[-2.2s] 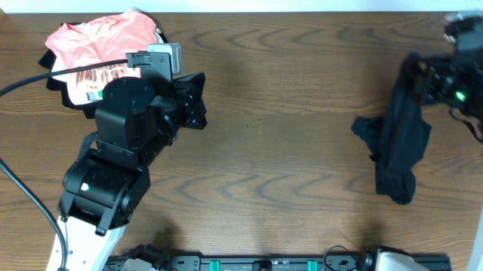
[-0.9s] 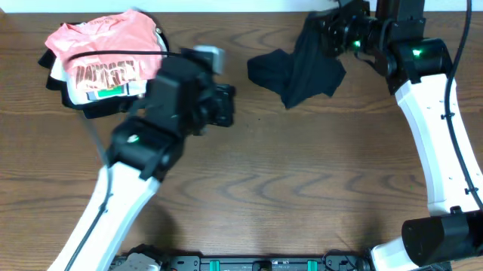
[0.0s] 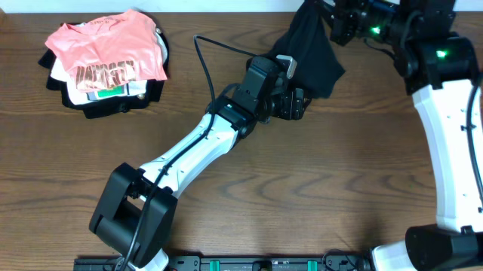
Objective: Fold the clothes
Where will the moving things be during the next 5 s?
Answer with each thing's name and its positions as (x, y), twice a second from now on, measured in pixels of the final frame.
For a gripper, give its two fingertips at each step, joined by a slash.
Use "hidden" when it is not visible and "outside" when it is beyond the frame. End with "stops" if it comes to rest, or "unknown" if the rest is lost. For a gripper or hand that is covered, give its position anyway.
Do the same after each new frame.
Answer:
black t-shirt: (304, 60) (303, 64) (306, 68) (304, 68) (303, 69) (306, 66) (287, 68) (285, 56) (279, 39) (279, 52) (278, 74)
robot's left gripper: (286, 94)/(309, 98) (279, 90)/(303, 96) (282, 83)/(308, 99) (282, 83)/(307, 98) (288, 91)/(289, 92) (278, 72)/(279, 73) (222, 41)/(223, 42) (210, 21)/(211, 21) outside (208, 25)/(209, 25) (219, 111)/(220, 111)
robot's right gripper: outside outside outside outside outside outside outside outside outside outside (369, 84)/(369, 84)

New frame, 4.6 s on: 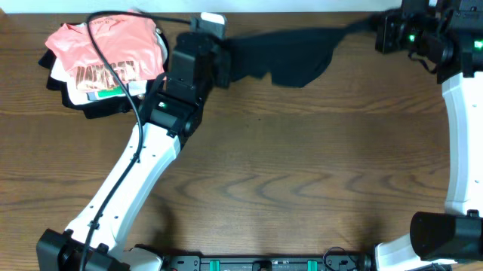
black t-shirt: (279, 56) (278, 78) (278, 86) (279, 93) (279, 101) (277, 97) (275, 95) (277, 104) (279, 115) (281, 122) (283, 125)
robot's left gripper: (214, 47)/(215, 47) (220, 121)/(221, 121) (216, 153)/(217, 153) (226, 156)/(227, 156) (234, 125)/(234, 126) (227, 92)/(227, 92) (220, 100)/(221, 100) (212, 150)/(213, 150) (207, 167)/(212, 167) (207, 167)/(212, 167) (203, 156)/(224, 156)
robot's right gripper: (374, 21)/(374, 21) (369, 93)/(369, 93) (361, 131)/(361, 131) (354, 139)/(354, 139) (355, 111)/(355, 111) (356, 90)/(356, 90) (351, 96)/(351, 96) (355, 139)/(355, 139) (362, 152)/(362, 152) (364, 155)/(366, 156) (363, 138)/(376, 139)

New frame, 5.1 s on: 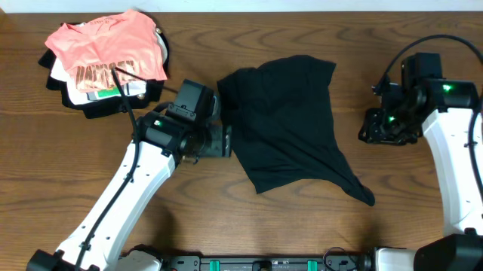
black t-shirt: (283, 125) (283, 125) (283, 125) (283, 125) (292, 124) (320, 123) (320, 123) (320, 123) (320, 123) (320, 123) (315, 122)
robot's left gripper: (201, 146)/(229, 146) (206, 112)/(242, 111) (207, 118)/(242, 117) (207, 118)/(242, 117) (207, 118)/(242, 117) (208, 115)/(243, 114) (219, 98)/(252, 103) (214, 93)/(245, 98) (222, 95)/(246, 100) (226, 87)/(249, 92) (233, 92)/(242, 94)
robot's right gripper: (361, 136)/(373, 137) (331, 158)/(348, 159) (334, 161)/(334, 161) (332, 159)/(332, 159) (353, 135)/(353, 135) (393, 88)/(394, 89) (363, 79)/(381, 82) (337, 91)/(354, 89) (333, 92)/(350, 90) stops

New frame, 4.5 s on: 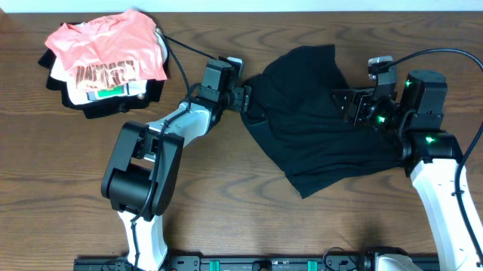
black t-shirt: (320, 123) (315, 122) (309, 121) (305, 120) (302, 120) (302, 120) (302, 120) (302, 120) (302, 119) (308, 122) (325, 111)
robot's left gripper: (226, 87)/(249, 92) (233, 92)/(242, 94) (229, 95)/(229, 95) (200, 97)/(201, 97) (193, 98)/(194, 98) stops
robot's right gripper: (332, 93)/(349, 90) (332, 93)/(349, 90) (332, 95)/(348, 93) (331, 106)/(345, 106) (310, 160)/(326, 158) (287, 170)/(312, 170) (289, 178)/(312, 179) (287, 175)/(308, 175) (298, 177)/(299, 177) (315, 181)/(316, 181) (364, 153)/(364, 153)

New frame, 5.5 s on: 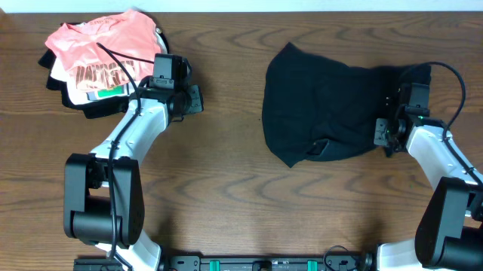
black t-shirt: (337, 107) (337, 107) (337, 107) (337, 107) (337, 107) (337, 107) (337, 107) (337, 107) (337, 107) (339, 107) (350, 109)
robot's left gripper: (193, 102)/(193, 102) (231, 110)/(232, 110) (271, 110)/(272, 111) (283, 117)/(283, 118) (289, 129)/(290, 129) stops
robot's right gripper: (384, 135)/(397, 136) (371, 124)/(408, 134) (360, 135)/(392, 148) (367, 133)/(386, 141) (369, 137)/(388, 145) (383, 140)/(383, 140) (383, 143)/(403, 155) (387, 137)/(403, 146) (381, 142)/(391, 148) (396, 145)/(396, 145) (424, 148)/(429, 152)

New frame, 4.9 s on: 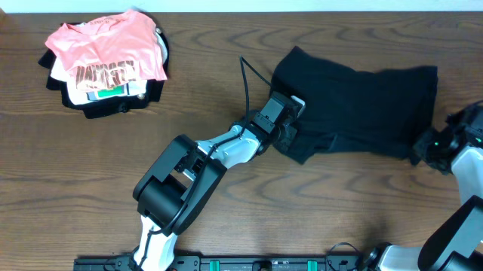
black t-shirt: (349, 108) (352, 111) (351, 113) (350, 113) (350, 113) (350, 113) (344, 117) (333, 124) (324, 129) stops
robot's left gripper: (289, 130)/(290, 130) (289, 130)/(289, 130) (282, 130)/(282, 130) (225, 108)/(225, 108) (184, 85)/(185, 85) (168, 87)/(169, 86) (153, 91)/(153, 91) (153, 92)/(153, 92) (156, 103)/(157, 102) (215, 134)/(224, 135) (224, 152)/(233, 155)
robot's right gripper: (418, 145)/(422, 149) (440, 157)/(450, 170) (408, 136)/(415, 143) (336, 124)/(343, 125) (308, 127)/(308, 127) (296, 141)/(296, 141) (281, 153)/(281, 153) (258, 174)/(258, 174) (260, 146)/(276, 132) (296, 141)/(327, 136) (357, 132)/(399, 145)

